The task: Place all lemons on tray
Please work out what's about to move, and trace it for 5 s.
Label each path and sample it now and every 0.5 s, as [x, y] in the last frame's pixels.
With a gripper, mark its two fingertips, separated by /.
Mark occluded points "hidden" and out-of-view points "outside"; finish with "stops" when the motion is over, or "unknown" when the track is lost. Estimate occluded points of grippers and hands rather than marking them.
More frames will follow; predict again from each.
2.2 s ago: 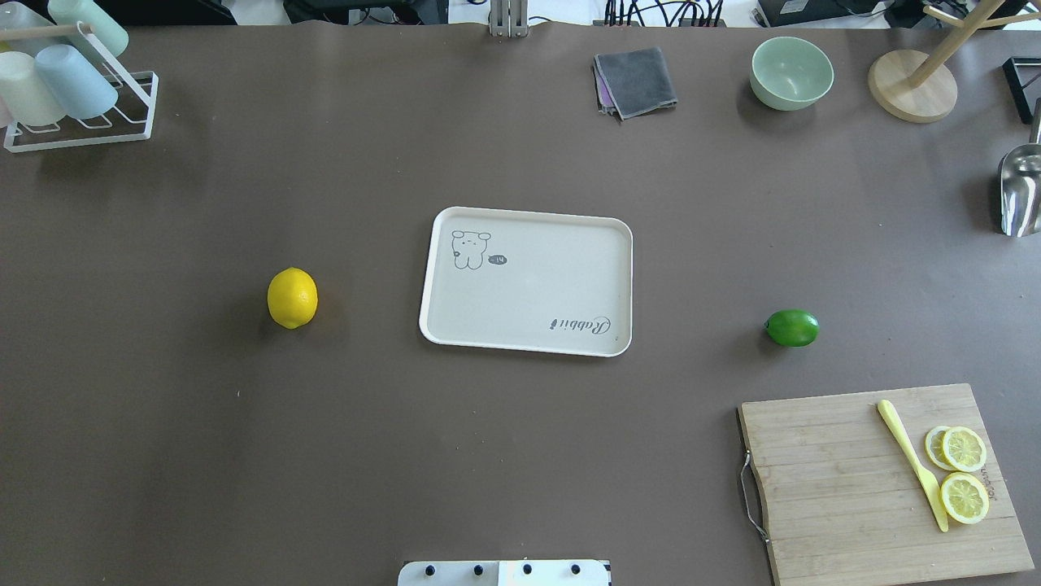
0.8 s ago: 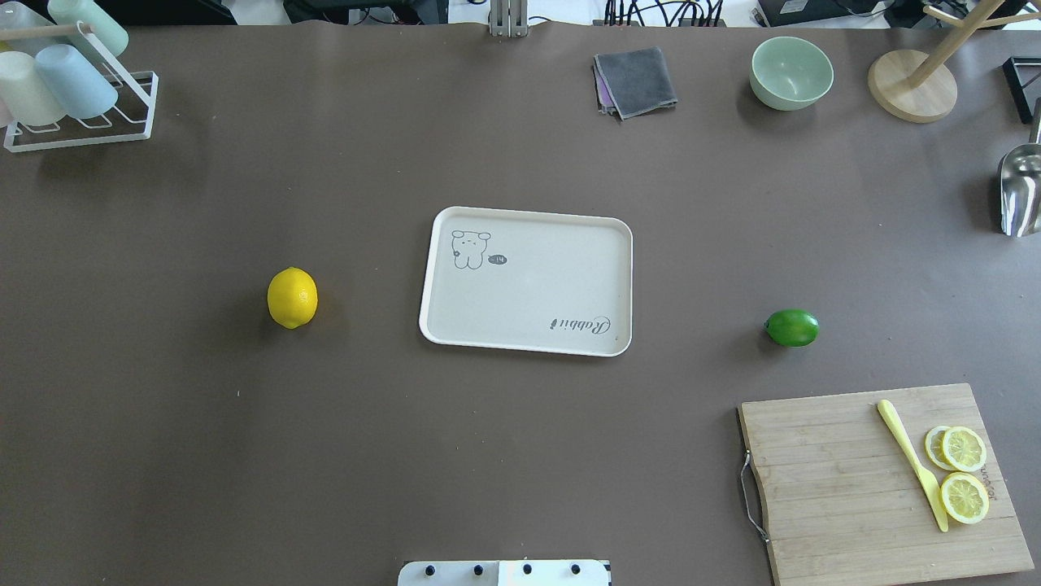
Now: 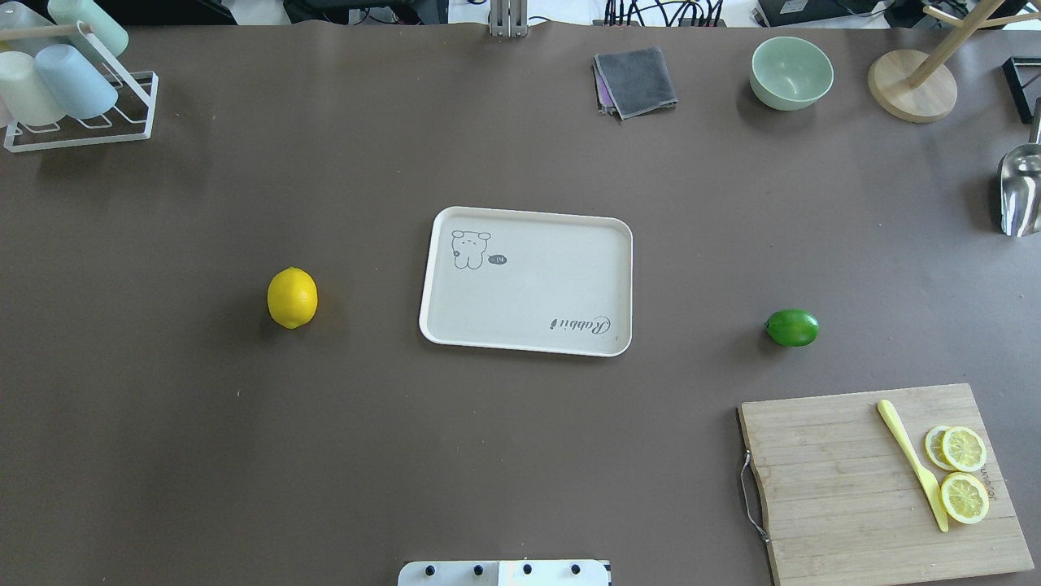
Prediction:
robot's left gripper: outside outside outside [50, 184]/[110, 183] [75, 185]/[135, 183] [122, 202]/[181, 198] [130, 206]/[189, 203] [132, 208]/[191, 204] [135, 211]/[194, 207] [139, 213]/[197, 210] [157, 217]/[215, 213]
robot's right gripper: outside outside [1016, 202]/outside [941, 215]/[998, 211] [859, 244]/[914, 241] [795, 266]/[850, 262] [762, 292]/[816, 287] [758, 317]/[812, 310] [761, 324]/[815, 317] [762, 324]/[804, 319] [756, 312]/[798, 307]

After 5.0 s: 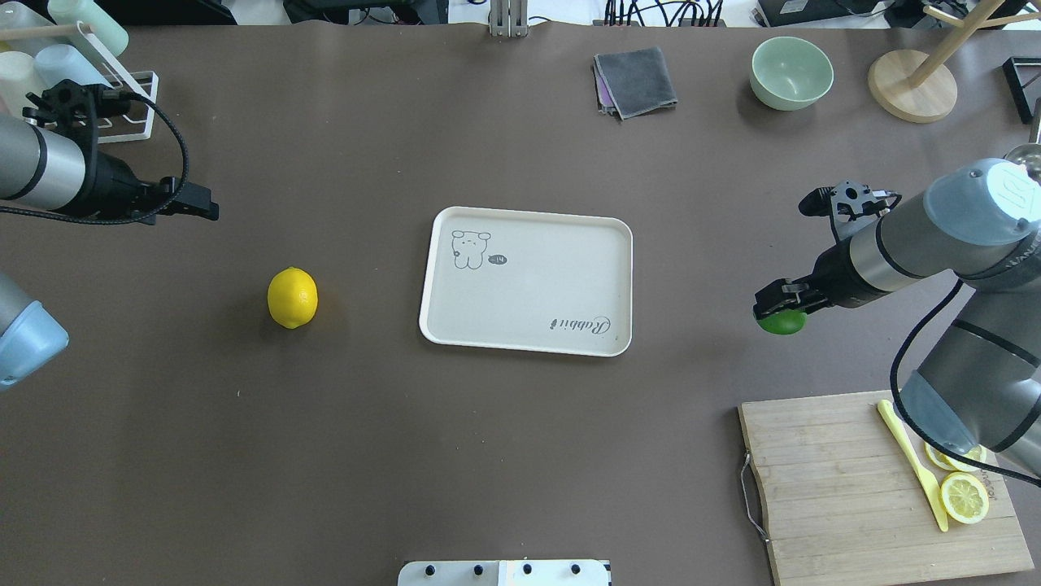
yellow lemon: [293, 298] [293, 298] [293, 298] [293, 298] [293, 298] [301, 290] [342, 264] [414, 264] [455, 287] [470, 290] [472, 296]
green lime: [781, 317] [766, 304] [748, 292] [715, 286] [682, 280] [663, 279] [624, 282] [597, 274] [585, 263] [583, 261] [586, 254]
robot's left gripper: [157, 217]/[215, 213] [184, 226]/[242, 223] [228, 258]/[286, 255] [249, 283]/[306, 282] [260, 300]/[316, 300] [281, 299]/[323, 298] [318, 264]/[361, 260] [399, 273]/[441, 268] [435, 296]/[478, 292] [447, 294]/[491, 289] [429, 268]/[488, 262]
robot's right gripper: [756, 312]/[798, 307] [744, 299]/[786, 294] [727, 287]/[768, 283] [695, 276]/[738, 273] [658, 274]/[700, 271] [640, 273]/[683, 271] [596, 277]/[640, 276] [571, 266]/[615, 265] [561, 257]/[604, 257] [558, 256]/[602, 257] [547, 248]/[604, 252]

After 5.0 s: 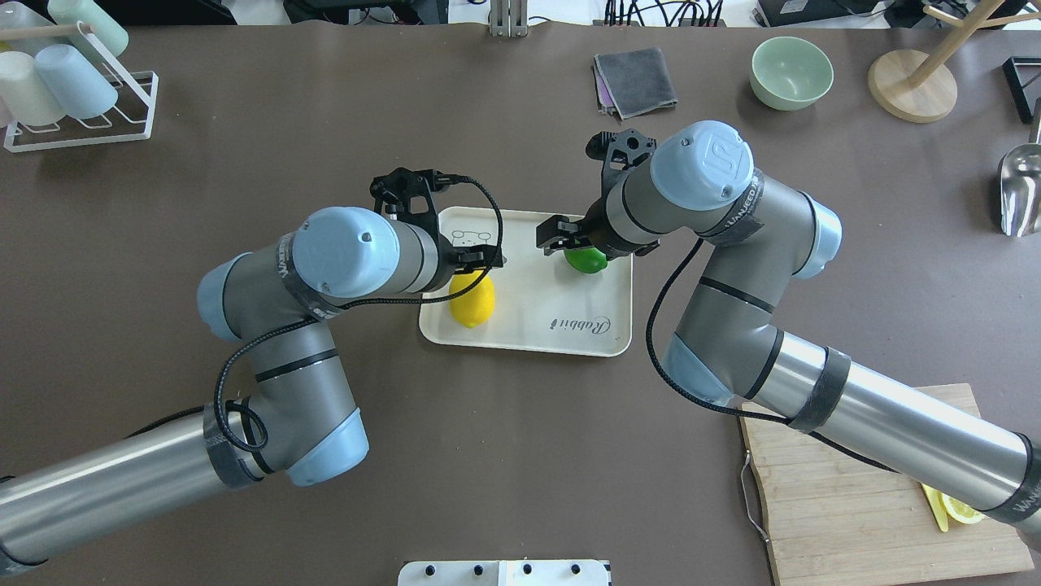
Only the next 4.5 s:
robot's left gripper: [429, 268]/[488, 262] [325, 185]/[386, 190] [185, 131]/[242, 156] [54, 96]/[113, 132] outside/[7, 173] outside outside outside outside outside
robot's right gripper: [547, 248]/[604, 252] [585, 205]/[648, 210] [724, 164]/[784, 159] [888, 136]/[948, 124] outside outside outside stops

